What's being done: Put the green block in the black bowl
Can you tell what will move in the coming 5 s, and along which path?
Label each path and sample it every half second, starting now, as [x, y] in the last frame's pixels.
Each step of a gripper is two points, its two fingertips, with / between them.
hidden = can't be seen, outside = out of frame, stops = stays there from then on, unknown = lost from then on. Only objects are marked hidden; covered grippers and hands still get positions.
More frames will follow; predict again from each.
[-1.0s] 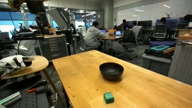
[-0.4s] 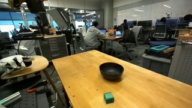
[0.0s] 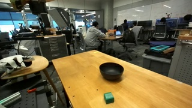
gripper: [50, 35]/[46, 35] [59, 38]/[57, 38] [74, 45]/[71, 44] [84, 57]/[81, 54] [95, 68]/[92, 61] [104, 80]/[99, 71] [107, 90]/[100, 80] [110, 101]/[103, 88] [113, 103]/[106, 90] [111, 99]/[107, 94] [111, 100]/[107, 94]

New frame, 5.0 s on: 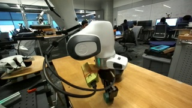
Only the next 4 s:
green block: [108, 98] [112, 89] [113, 71] [112, 70] [111, 69] [110, 69] [112, 71] [113, 73] [114, 74]
gripper: [111, 100]/[107, 94] [116, 91]/[111, 86] [117, 73]/[112, 70] [115, 62]/[110, 60] [112, 65]/[107, 63] [114, 69]/[110, 68] [118, 67]/[109, 65] [119, 60]/[109, 58] [119, 49]/[108, 49]

